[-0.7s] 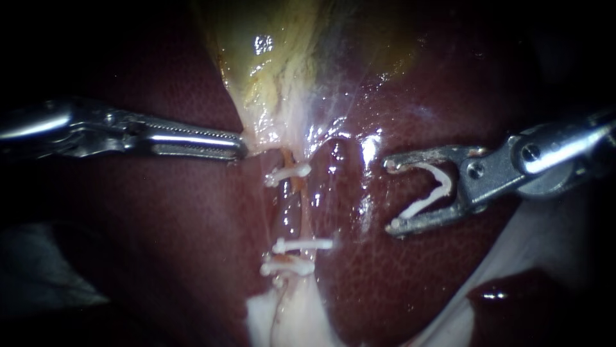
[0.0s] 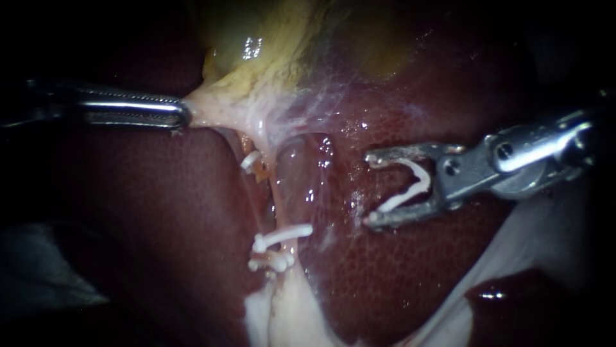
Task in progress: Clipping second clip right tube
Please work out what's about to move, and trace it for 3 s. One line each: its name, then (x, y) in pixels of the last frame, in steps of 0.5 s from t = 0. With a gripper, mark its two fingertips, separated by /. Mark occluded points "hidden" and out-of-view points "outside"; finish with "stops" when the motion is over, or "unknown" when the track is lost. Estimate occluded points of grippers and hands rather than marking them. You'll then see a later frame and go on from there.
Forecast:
white surgical clip: (402, 186) (346, 202) (309, 210) (284, 225) (273, 236) (269, 243) (267, 248)
right gripper: (367, 157)/(366, 222) (318, 184)/(312, 234) (282, 193)/(273, 238) (254, 210)/(250, 254) (242, 225)/(241, 261) (238, 238)/(239, 261) (236, 248)/(237, 261)

